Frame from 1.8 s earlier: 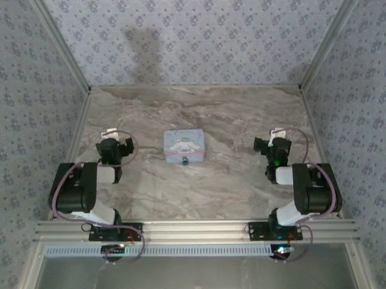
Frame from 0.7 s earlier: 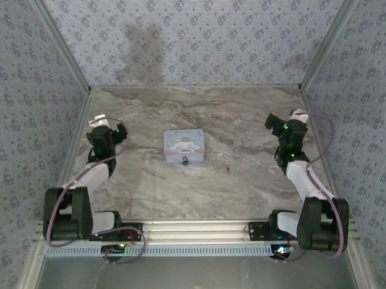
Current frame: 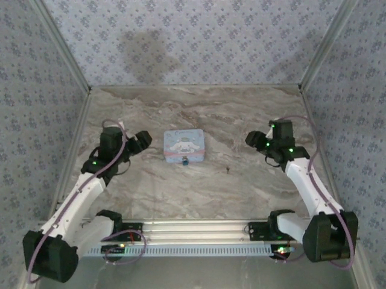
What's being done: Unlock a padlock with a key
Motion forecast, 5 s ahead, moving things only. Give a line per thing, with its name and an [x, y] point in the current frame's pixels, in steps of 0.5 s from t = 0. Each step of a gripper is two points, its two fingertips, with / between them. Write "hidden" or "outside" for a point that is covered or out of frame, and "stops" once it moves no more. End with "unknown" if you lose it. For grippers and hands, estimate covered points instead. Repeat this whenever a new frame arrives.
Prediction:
small metal key: [227, 170] [227, 170] [227, 170] [227, 170] [227, 170] [227, 169] hidden [213, 144] [212, 143] [209, 140] [207, 138]
robot's left gripper: [134, 143]/[147, 135] [160, 164]/[172, 159] [165, 164]/[177, 160] [164, 165]/[176, 160] [164, 166]/[177, 160] [163, 167]/[175, 162] [162, 166]/[175, 160] [174, 145]/[183, 140] [189, 136]/[196, 130] [199, 138]/[204, 130] [204, 135]/[206, 131]
robot's right gripper: [248, 137]/[259, 143] [231, 156]/[239, 158] [224, 161]/[232, 163] [223, 164]/[229, 165] [225, 165]/[229, 165] [224, 165]/[225, 165] [224, 155]/[225, 155] [221, 143]/[222, 143] [215, 140]/[216, 140] [213, 137]/[213, 137] [211, 136]/[211, 136]

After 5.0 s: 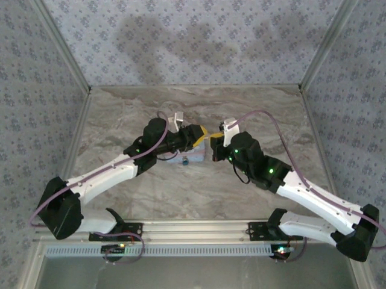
robot's left gripper: [204, 135]/[206, 131] [207, 134]/[207, 132] [207, 133]/[207, 133] [202, 131]/[202, 131] [207, 137]/[208, 137] [209, 137]/[209, 137] [209, 137]/[209, 137] [193, 132]/[200, 126] [195, 137]/[202, 128] [201, 138]/[205, 132] [203, 135]/[203, 135]
robot's right gripper: [211, 136]/[211, 136] [212, 136]/[212, 135] [210, 136]/[212, 136] [220, 136]/[227, 135] [210, 140]/[214, 138] [208, 142]/[210, 140] [210, 142]/[211, 142] [208, 144]/[209, 144] [208, 138]/[208, 137] [203, 138]/[203, 138] [201, 141]/[201, 141]

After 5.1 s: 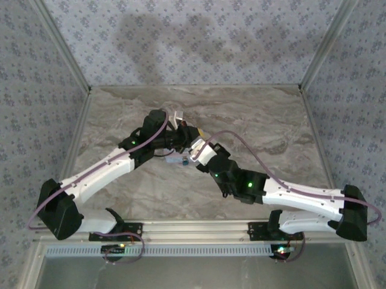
small metal key: [204, 137] [195, 133] [193, 129] [199, 132] [200, 134] [200, 134] [200, 134] [199, 134] [209, 133] [216, 137] hidden
robot's left gripper: [203, 135]/[203, 135] [194, 133]/[195, 132] [191, 128]/[191, 128] [199, 130]/[199, 129] [200, 127]/[200, 127] [200, 126]/[200, 126] [200, 127]/[200, 126] [200, 126]/[200, 126] [176, 128]/[185, 125] [165, 165]/[182, 160] [164, 170]/[182, 167]
robot's right gripper: [200, 142]/[200, 142] [209, 143]/[217, 137] [211, 139]/[217, 138] [202, 136]/[205, 136] [198, 139]/[199, 139] [198, 139]/[199, 138] [198, 138]/[199, 137] [199, 137]/[199, 136] [211, 136]/[211, 136] [216, 136]/[216, 136] [205, 124]/[206, 124]

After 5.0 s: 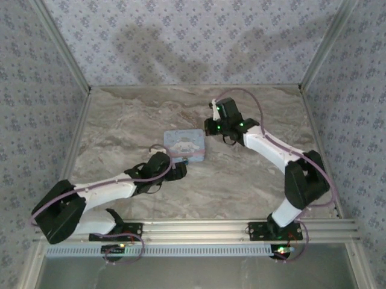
light blue tin box: [184, 146] [184, 146] [185, 145] [186, 143] [186, 142] [186, 142] [186, 141] [187, 141] stops
small blue padlock: [185, 161] [185, 161] [186, 161] [186, 160] hidden hidden [186, 158] [186, 157] [186, 157] [186, 156] [189, 154]
robot's left gripper: [164, 170]/[183, 167] [174, 165]/[193, 167] [178, 164]/[196, 167] [185, 160]/[200, 164] [192, 162]/[204, 166] [186, 160]/[198, 162] [180, 160]/[194, 163] [184, 157]/[199, 161] [191, 158]/[203, 163] [188, 156]/[200, 159] [192, 154]/[202, 156]
robot's right gripper: [205, 124]/[206, 124] [199, 118]/[199, 117] [196, 117]/[197, 117] [195, 121]/[195, 121] stops

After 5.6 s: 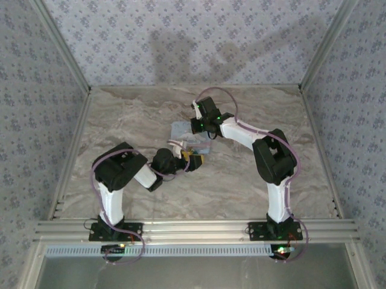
small metal key: hidden hidden hidden hidden hidden hidden [223, 151] [217, 162] [209, 164] [204, 163] [202, 160]
robot's right gripper: [193, 123]/[193, 123] [193, 123]/[193, 123] [193, 124]/[193, 124] [193, 124]/[194, 124] [204, 122]/[205, 122] [226, 131]/[226, 131] [225, 153]/[225, 153] [217, 167]/[217, 167] [210, 168]/[210, 168] [206, 166]/[206, 166] [204, 163]/[204, 163]

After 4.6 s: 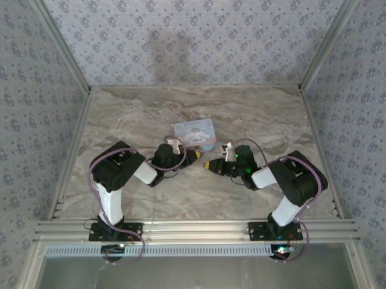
small blue padlock: [198, 151] [198, 151] [198, 151] [198, 150] [197, 149] [197, 148] [197, 148] [198, 148] [196, 148] [193, 147] [191, 145]
small metal key: [204, 163] [202, 160] [201, 158] [201, 158] [200, 155] [200, 155] [200, 154] [199, 152] [199, 154] [196, 157] [190, 158]
robot's left gripper: [199, 154]/[199, 153] [199, 153]/[199, 153] [199, 153]/[200, 152] [199, 152]/[199, 152] [198, 150]/[199, 150] [198, 149]/[199, 149] [198, 150]/[198, 149] [199, 149]/[199, 149] [199, 150]/[199, 150] [192, 148]/[192, 148] [191, 148]/[192, 148]
robot's right gripper: [205, 165]/[205, 165] [203, 162]/[204, 162] [203, 161]/[203, 161] [202, 160]/[203, 160] [202, 158]/[202, 158] [203, 156]/[203, 156] [203, 156]/[203, 156] [201, 154]/[201, 154] [203, 158]/[203, 158] [198, 161]/[200, 162] [198, 166]/[201, 167]

